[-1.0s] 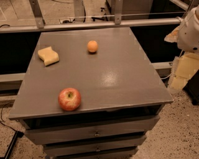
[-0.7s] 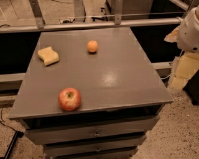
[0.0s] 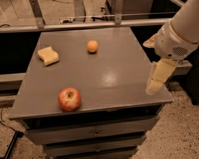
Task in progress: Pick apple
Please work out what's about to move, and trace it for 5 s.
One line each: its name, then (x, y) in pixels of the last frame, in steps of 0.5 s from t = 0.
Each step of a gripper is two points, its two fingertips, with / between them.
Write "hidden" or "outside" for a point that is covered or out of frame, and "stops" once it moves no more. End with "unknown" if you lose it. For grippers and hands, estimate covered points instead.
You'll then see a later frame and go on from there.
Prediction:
red apple: (70, 99) (70, 99) (70, 99) (70, 99) (70, 99) (69, 97) (67, 91) (73, 88) (72, 90) (75, 91) (72, 92)
robot gripper: (144, 45)/(149, 93) (118, 53)/(123, 99) (95, 62)/(98, 108) (80, 69)/(82, 115) (73, 75)/(72, 121) (75, 82)/(73, 112) (79, 86)/(78, 93) (86, 80)/(85, 83) (91, 76)/(91, 79) (90, 74)/(90, 81) (89, 70)/(87, 89)

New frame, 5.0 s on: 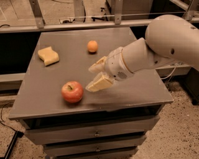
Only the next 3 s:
red apple: (72, 92) (72, 92) (72, 92) (73, 90) (71, 88) (75, 80) (81, 70)
robot gripper: (89, 70)/(87, 89) (86, 67)/(82, 98) (82, 65)/(77, 107) (74, 73)/(70, 104) (69, 79)/(65, 99) (74, 70)/(69, 92) (80, 59)/(75, 83)

